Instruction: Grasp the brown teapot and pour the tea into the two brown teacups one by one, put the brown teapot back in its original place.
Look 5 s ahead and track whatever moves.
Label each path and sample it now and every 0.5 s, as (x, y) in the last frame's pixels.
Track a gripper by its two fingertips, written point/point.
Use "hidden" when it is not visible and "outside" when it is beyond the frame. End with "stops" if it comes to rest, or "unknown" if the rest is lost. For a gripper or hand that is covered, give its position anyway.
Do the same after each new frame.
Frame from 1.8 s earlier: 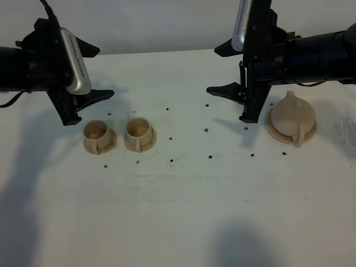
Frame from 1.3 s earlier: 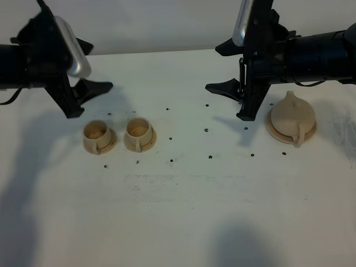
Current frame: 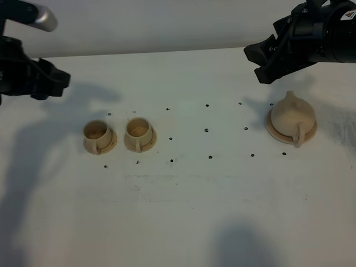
right gripper: (278, 63)/(263, 82) (278, 62)/(262, 80) (287, 65)/(270, 81) (300, 78)/(282, 92) (308, 96)/(289, 110) (310, 110)/(292, 123) (310, 111)/(291, 123) (313, 110)/(295, 123) (319, 106)/(300, 116) (319, 110)/(297, 117) (320, 116)/(298, 122)

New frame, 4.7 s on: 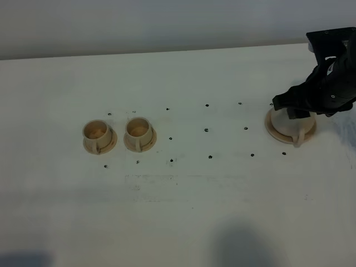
right gripper: (319, 111)/(296, 118) (321, 120)/(299, 126) (321, 126)/(298, 131) (318, 128)/(296, 132) (316, 129)/(294, 133) (315, 127)/(293, 131) (315, 126)/(294, 131) (314, 132)/(295, 135) (310, 133)/(297, 136) (305, 133)/(299, 135) (303, 129)/(297, 131)

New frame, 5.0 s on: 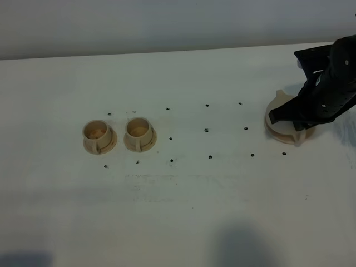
brown teapot: (288, 115) (274, 111) (245, 116) (217, 121) (189, 125) (184, 124) (178, 122) (173, 121) (168, 119) (166, 121) (165, 125)
right gripper: (303, 129)/(297, 131) (290, 125)/(285, 128) (264, 128)/(259, 131) (238, 131)/(233, 134) (211, 134)/(207, 138) (207, 132)/(203, 136) (202, 130)/(198, 134) (197, 128)/(193, 132) (191, 126)/(188, 130) (190, 127)/(186, 131) (190, 129)/(187, 133)

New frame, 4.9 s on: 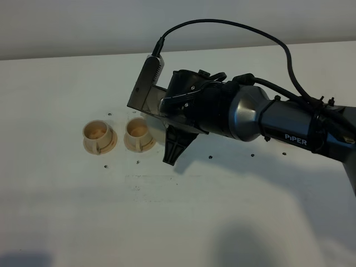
brown teapot: (165, 124) (165, 127) (167, 128) (169, 124) (170, 123) (168, 120) (167, 118) (166, 118) (165, 115) (165, 112) (167, 111)
right gripper: (190, 129)/(187, 133) (190, 129)/(188, 133) (192, 128)/(190, 133) (194, 122)/(193, 127) (195, 120)/(194, 125) (193, 115)/(193, 120) (192, 112)/(192, 117) (191, 110)/(192, 115) (189, 106)/(190, 111) (188, 103)/(190, 108) (189, 101)/(191, 105)

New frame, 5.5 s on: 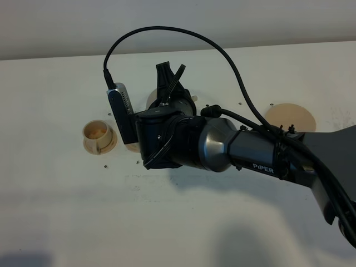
brown teapot: (169, 110) (167, 109) (168, 108) (169, 107) (169, 106) (168, 106) (167, 106) (167, 106) (165, 108) (163, 111) (160, 116)
right gripper: (190, 98)/(192, 103) (188, 98)/(190, 102) (189, 96)/(191, 101) (190, 96)/(192, 100) (189, 94)/(191, 99) (188, 94)/(191, 99) (187, 94)/(189, 99) (187, 93)/(189, 98) (186, 97)/(189, 101) (186, 104)/(187, 108) (185, 116)/(184, 121)

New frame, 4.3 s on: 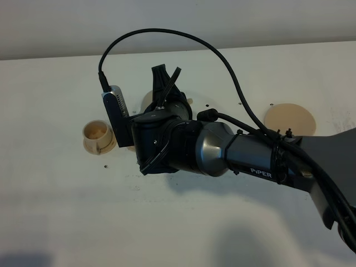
brown teapot: (164, 111) (162, 112) (158, 121) (154, 124) (165, 132) (175, 138) (171, 139) (153, 134) (137, 121) (125, 107) (113, 94)
right gripper: (186, 101)/(187, 105) (187, 108)/(187, 113) (183, 127)/(180, 131) (179, 134)/(175, 138) (189, 140)/(186, 144) (198, 145)/(194, 149) (195, 148)/(191, 151) (180, 140)/(176, 144) (165, 121)/(163, 126) (152, 106)/(151, 111) (141, 92)/(141, 97)

